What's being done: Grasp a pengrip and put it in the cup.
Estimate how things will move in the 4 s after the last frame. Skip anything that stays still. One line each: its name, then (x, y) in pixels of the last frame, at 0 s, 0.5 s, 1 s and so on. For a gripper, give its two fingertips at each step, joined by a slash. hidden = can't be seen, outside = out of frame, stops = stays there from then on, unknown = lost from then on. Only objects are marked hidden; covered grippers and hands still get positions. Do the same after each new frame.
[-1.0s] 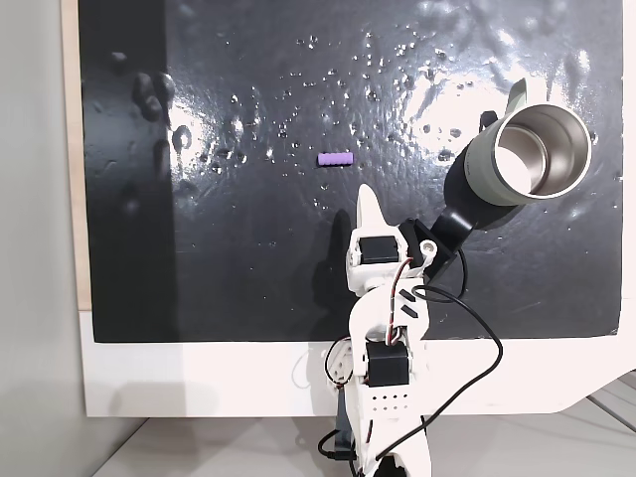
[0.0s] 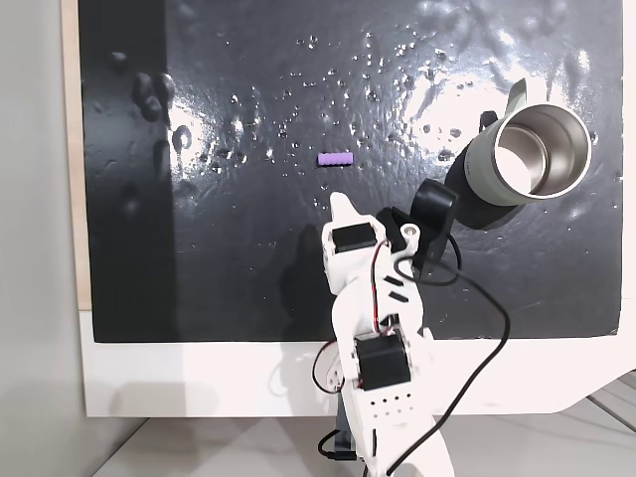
purple pen grip: (335, 159) hidden hidden hidden hidden hidden (395, 110) (512, 141) (536, 147)
gripper: (343, 192)/(343, 192) (324, 193)/(325, 169) (335, 172)/(340, 144) (334, 166)/(339, 141) (335, 163)/(335, 161) (349, 113)/(350, 111) (389, 104)/(389, 103) (527, 142)/(528, 141) (577, 149)/(594, 129)

